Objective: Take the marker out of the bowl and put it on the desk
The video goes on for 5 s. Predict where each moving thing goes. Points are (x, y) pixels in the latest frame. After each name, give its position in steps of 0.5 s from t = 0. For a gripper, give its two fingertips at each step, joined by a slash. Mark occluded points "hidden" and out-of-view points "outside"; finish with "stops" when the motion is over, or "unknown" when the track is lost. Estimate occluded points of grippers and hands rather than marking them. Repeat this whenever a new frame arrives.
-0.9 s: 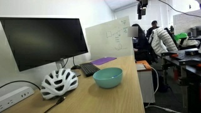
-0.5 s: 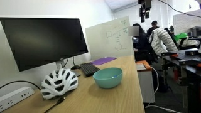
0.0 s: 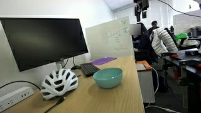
blue and white marker: (109, 79) (109, 79) (109, 79) (109, 79) (109, 79) (109, 79) (109, 79) (107, 74) (107, 61) (114, 60) (116, 68)
gripper: (138, 21)/(144, 18) (121, 37)/(128, 37) (110, 57)/(119, 59) (110, 57)/(119, 59) (110, 67)/(120, 69) (105, 79)/(109, 80) (102, 84)/(106, 86) (101, 79)/(103, 80) (100, 63)/(102, 64) (110, 62)/(111, 63) (113, 71)/(115, 71)

